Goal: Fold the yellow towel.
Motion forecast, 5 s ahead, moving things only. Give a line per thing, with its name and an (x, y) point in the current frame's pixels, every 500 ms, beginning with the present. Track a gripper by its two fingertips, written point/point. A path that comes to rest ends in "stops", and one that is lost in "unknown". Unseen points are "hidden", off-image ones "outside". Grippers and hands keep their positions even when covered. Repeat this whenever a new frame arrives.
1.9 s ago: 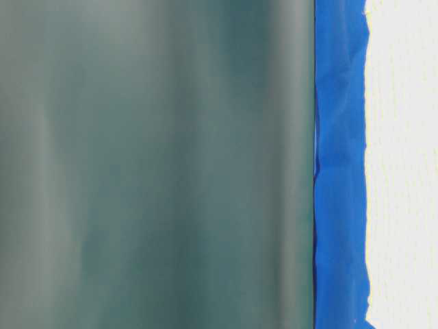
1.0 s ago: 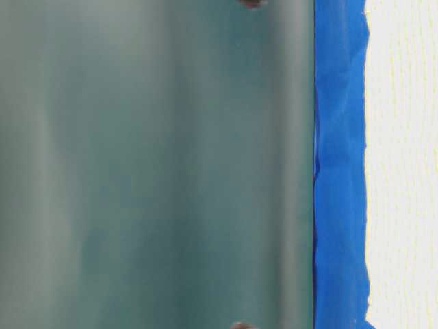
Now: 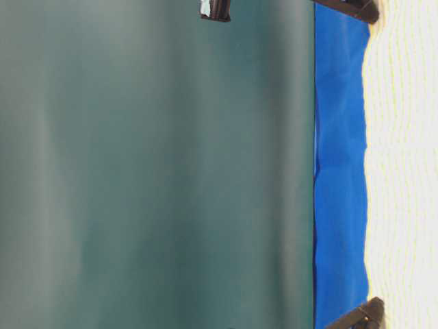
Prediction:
yellow checked towel: (404, 164) (402, 164) (387, 163) (391, 164) (395, 164) (408, 164) (421, 169) (429, 168) (430, 164) stops
left gripper: (380, 300)/(383, 313) (374, 300)/(377, 304) (342, 305)/(345, 309) outside outside outside outside outside (375, 321)/(381, 328) outside outside
right gripper: (374, 22)/(378, 15) (368, 23)/(373, 18) (329, 25)/(335, 19) outside outside outside outside outside outside outside outside

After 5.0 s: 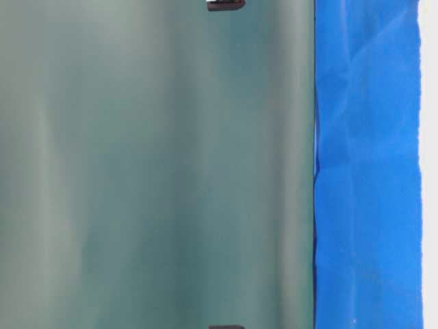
yellow checked towel: (430, 162) (426, 159) (374, 163) (354, 166) (343, 194) (330, 152) (341, 76) (344, 51) (367, 75) (381, 135) (386, 153)
left gripper: outside outside outside (265, 324)/(268, 327) (247, 295)/(257, 305) (278, 183)/(290, 193) (296, 44)/(309, 52) (307, 1)/(321, 3) (361, 34)/(377, 39) (417, 147)/(437, 144) (417, 204)/(437, 215)
right gripper: outside outside outside outside (256, 68)/(261, 63) (240, 98)/(245, 94) (235, 102)/(240, 97) (238, 104)/(243, 99) (254, 121)/(259, 116) (276, 163)/(282, 159) (278, 171)/(284, 167)

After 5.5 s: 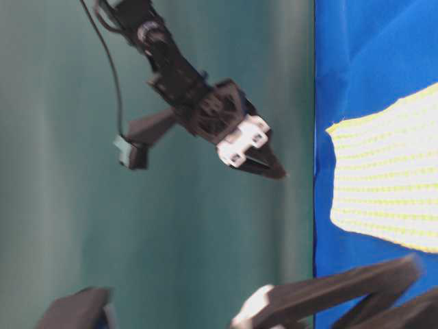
yellow checked towel: (391, 171) (391, 171) (391, 171) (391, 171) (391, 171) (391, 172) (389, 178) (379, 178) (380, 178) (380, 178) (393, 175)
left gripper: (417, 260)/(437, 284) (330, 248)/(344, 262) (270, 234)/(279, 240) (278, 219)/(284, 223) (326, 212)/(332, 216) (346, 205)/(350, 209) (335, 207)/(339, 211) (315, 208)/(320, 212) (327, 216)/(333, 221) (339, 224)/(345, 230) (380, 237)/(387, 242)
right gripper: (281, 178)/(286, 174) (257, 127)/(263, 123) (246, 100)/(254, 96) (269, 114)/(275, 110) (318, 127)/(323, 123) (341, 134)/(346, 129) (333, 132)/(337, 128) (310, 133)/(315, 129) (315, 124)/(321, 120) (321, 115)/(326, 110) (348, 100)/(355, 95)

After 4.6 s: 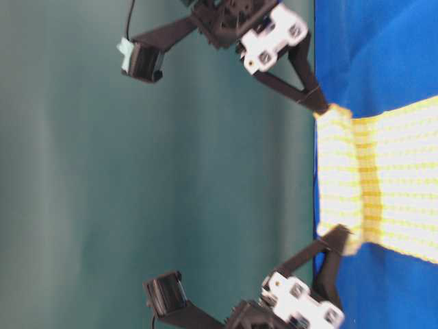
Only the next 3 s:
yellow checked towel: (381, 178) (396, 174) (409, 171) (409, 177) stops
left gripper: (342, 226)/(348, 232) (391, 240)/(398, 245) (431, 252)/(437, 259) (435, 254)/(437, 270) outside outside outside
right gripper: (322, 113)/(328, 108) (355, 97)/(363, 91) (386, 86)/(397, 78) (407, 96)/(426, 84) outside outside outside

